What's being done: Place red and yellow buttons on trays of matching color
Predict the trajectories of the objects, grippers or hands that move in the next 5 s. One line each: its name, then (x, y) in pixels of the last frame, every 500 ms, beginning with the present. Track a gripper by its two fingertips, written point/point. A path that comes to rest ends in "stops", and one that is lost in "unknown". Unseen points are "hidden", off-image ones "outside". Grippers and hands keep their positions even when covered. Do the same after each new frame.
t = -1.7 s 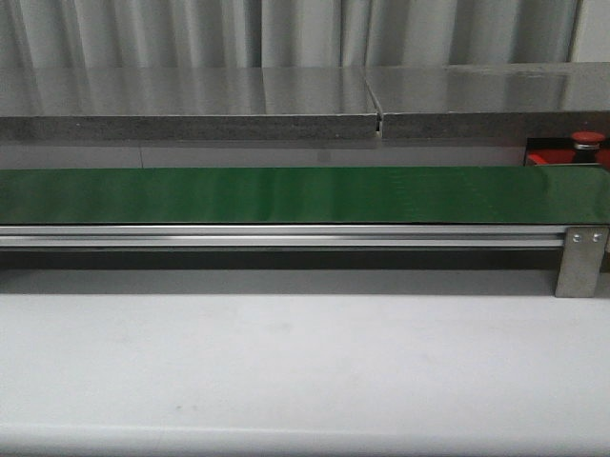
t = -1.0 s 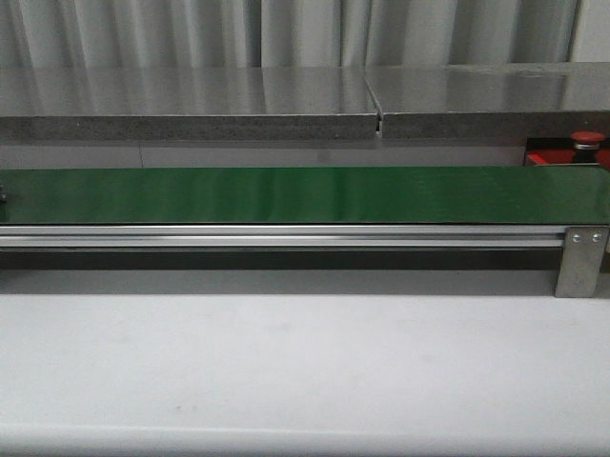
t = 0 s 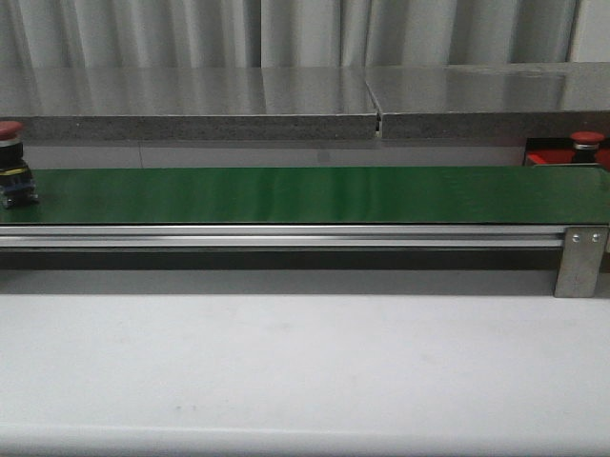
red mushroom push button: (10, 165) (32, 164) (52, 164) (72, 164) (91, 164) (111, 164) (129, 164) (145, 164) (164, 164) (183, 164) (203, 164)

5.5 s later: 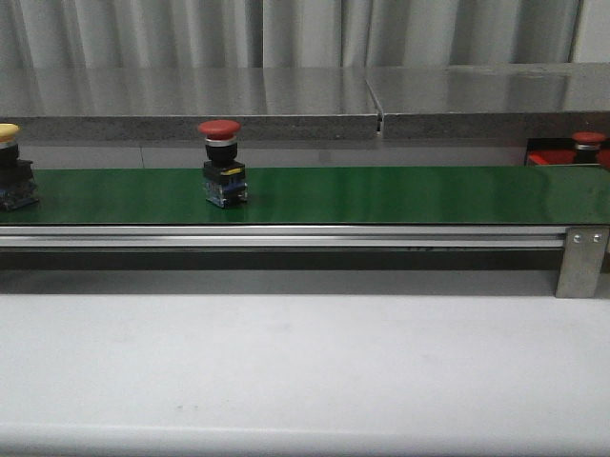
red mushroom push button: (223, 164) (244, 163) (264, 163) (286, 163) (306, 163) (325, 163) (342, 163) (409, 92) (560, 19) hidden hidden
yellow mushroom push button: (9, 168) (28, 167) (47, 167) (67, 167) (86, 167) (106, 167) (126, 167) (143, 167) (164, 167) (185, 167) (205, 167)
robot's right gripper: outside outside (398, 78)/(423, 68) (343, 139)/(362, 123) (322, 156)/(341, 138) (318, 147)/(337, 130) (324, 160)/(337, 148) (374, 93)/(386, 86) outside outside outside

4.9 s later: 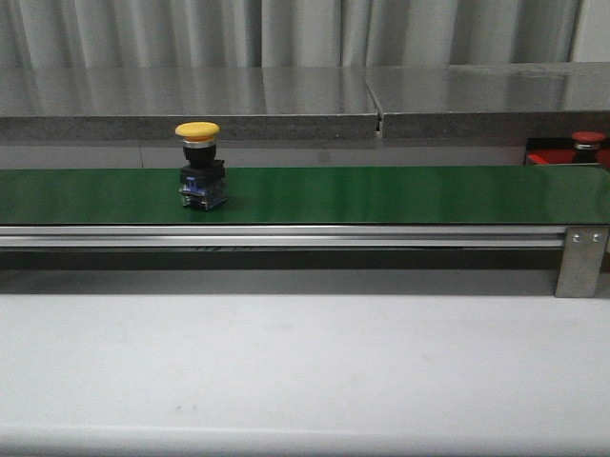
yellow mushroom push button: (201, 167) (222, 167) (243, 167) (262, 167) (281, 167) (302, 166) (324, 166) (345, 166) (366, 165) (387, 160) (528, 46)
robot's right gripper: outside outside outside outside (607, 14)/outside outside (438, 71)/(440, 65) (387, 122)/(393, 110) (366, 150)/(372, 138) (366, 155)/(371, 148) (491, 5)/(497, 2)

